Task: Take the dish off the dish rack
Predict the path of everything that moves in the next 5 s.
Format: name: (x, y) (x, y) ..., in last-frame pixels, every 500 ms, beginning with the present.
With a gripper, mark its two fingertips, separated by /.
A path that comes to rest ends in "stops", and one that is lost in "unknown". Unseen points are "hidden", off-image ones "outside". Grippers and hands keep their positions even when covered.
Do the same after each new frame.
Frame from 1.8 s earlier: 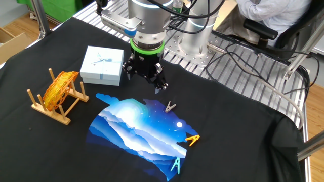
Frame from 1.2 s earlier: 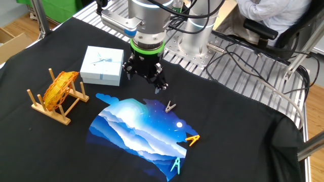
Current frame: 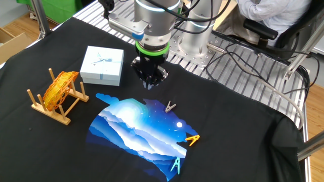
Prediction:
gripper: (151, 88)/(146, 85) (148, 87)/(148, 87) (147, 86)/(147, 86) (139, 87)/(139, 87) (132, 86)/(132, 86) (128, 88)/(123, 85) (121, 91)/(111, 84) (114, 90)/(103, 83) (102, 91)/(92, 84) (98, 94)/(88, 87) (95, 92)/(90, 89)

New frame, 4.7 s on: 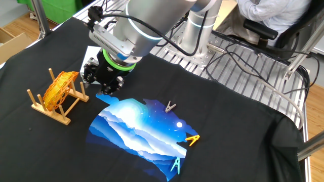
gripper: (97, 92)/(89, 87) (96, 92)/(90, 88) (93, 91)/(92, 90) (93, 90)/(93, 90) (93, 90)/(93, 90) (93, 90)/(93, 90) (94, 92)/(90, 90) (95, 98)/(78, 86) (92, 100)/(73, 87) (87, 100)/(70, 90) (83, 97)/(75, 93)

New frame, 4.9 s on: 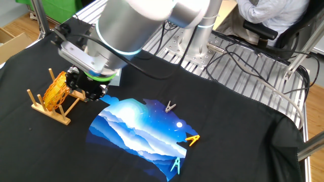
gripper: (86, 100)/(71, 90) (79, 96)/(78, 95) (79, 95)/(79, 95) (78, 95)/(76, 94) (79, 88)/(68, 82) (78, 85)/(67, 78) (76, 86)/(60, 77) (71, 83)/(59, 77) (70, 83)/(60, 77) (68, 81)/(62, 78) (68, 80)/(63, 77)

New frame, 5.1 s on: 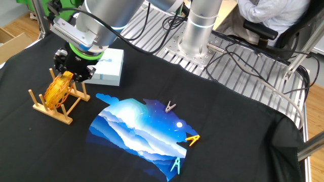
orange woven dish: (59, 90) (59, 90) (59, 90) (59, 91) (58, 91) (59, 92) (62, 91) (67, 90) (67, 87) (67, 83) (68, 76)
wooden dish rack: (60, 99) (60, 99) (60, 99) (60, 99) (60, 99) (61, 99) (64, 100) (71, 103) stops
gripper: (69, 81)/(63, 78) (74, 84)/(59, 75) (78, 86)/(51, 72) (74, 88)/(52, 77) (73, 89)/(52, 79) (67, 86)/(58, 82) (65, 83)/(59, 80) (62, 80)/(57, 77) (61, 76)/(57, 74) (60, 72)/(56, 69) (62, 64)/(57, 61)

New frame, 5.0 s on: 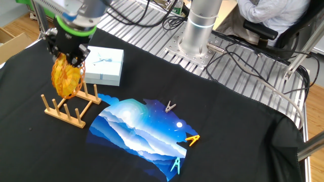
orange woven dish: (68, 76) (72, 69) (83, 71) (93, 72) (108, 77) (120, 87) (126, 96) (125, 100) (122, 105) (118, 109) (118, 109)
gripper: (62, 64)/(57, 61) (65, 57)/(60, 54) (72, 53)/(67, 50) (81, 54)/(76, 51) (97, 62)/(92, 59) (110, 73)/(106, 70) (113, 83)/(110, 80) (116, 88)/(111, 83) (122, 93)/(105, 77) (125, 96)/(102, 75) (125, 103)/(106, 90)

